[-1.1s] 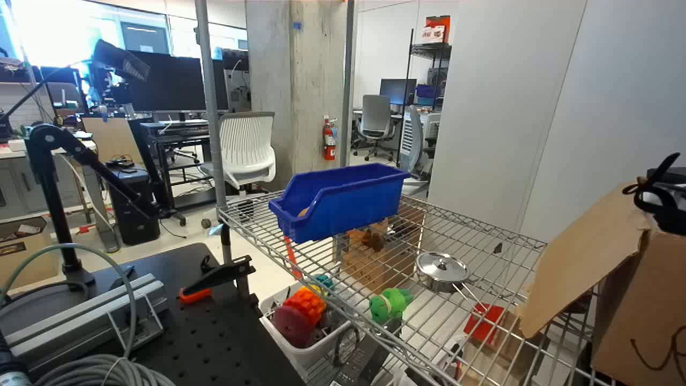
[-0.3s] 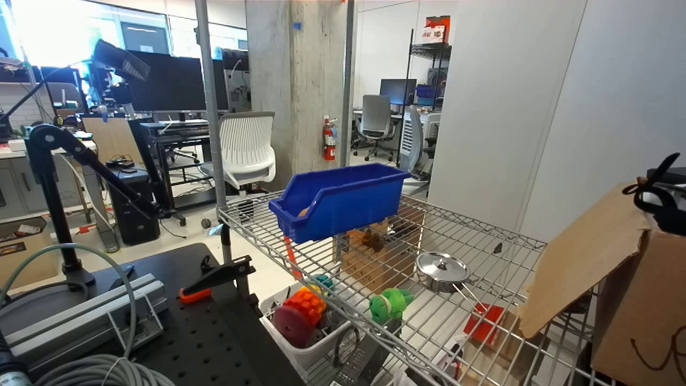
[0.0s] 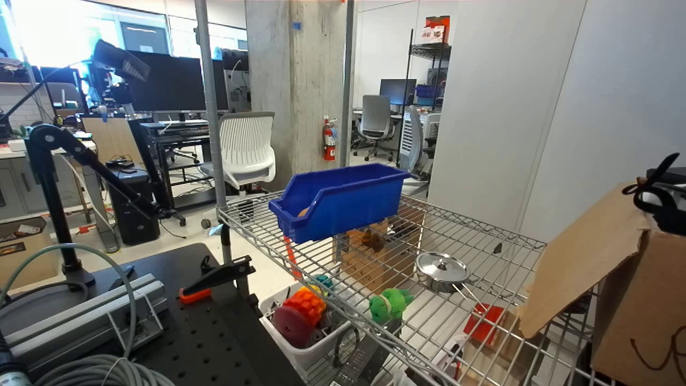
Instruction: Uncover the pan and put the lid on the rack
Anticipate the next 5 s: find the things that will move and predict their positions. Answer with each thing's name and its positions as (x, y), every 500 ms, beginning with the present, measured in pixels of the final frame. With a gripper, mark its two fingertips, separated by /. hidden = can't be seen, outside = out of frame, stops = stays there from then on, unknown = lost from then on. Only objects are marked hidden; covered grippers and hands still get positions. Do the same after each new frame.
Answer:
round silver metal lid: (441, 266) (441, 266) (441, 266) (441, 266) (441, 266) (441, 266) (441, 266) (437, 254) (402, 221) (336, 230) (334, 262)
gripper: outside (388, 143)/(359, 133) (436, 228)/(408, 208) (458, 236)/(434, 215) (461, 261)/(440, 237) (450, 270)/(431, 246) (445, 268)/(436, 256) (445, 260)/(441, 255) (409, 212)/(405, 208) (335, 230)/(331, 227) (339, 261)/(335, 256)

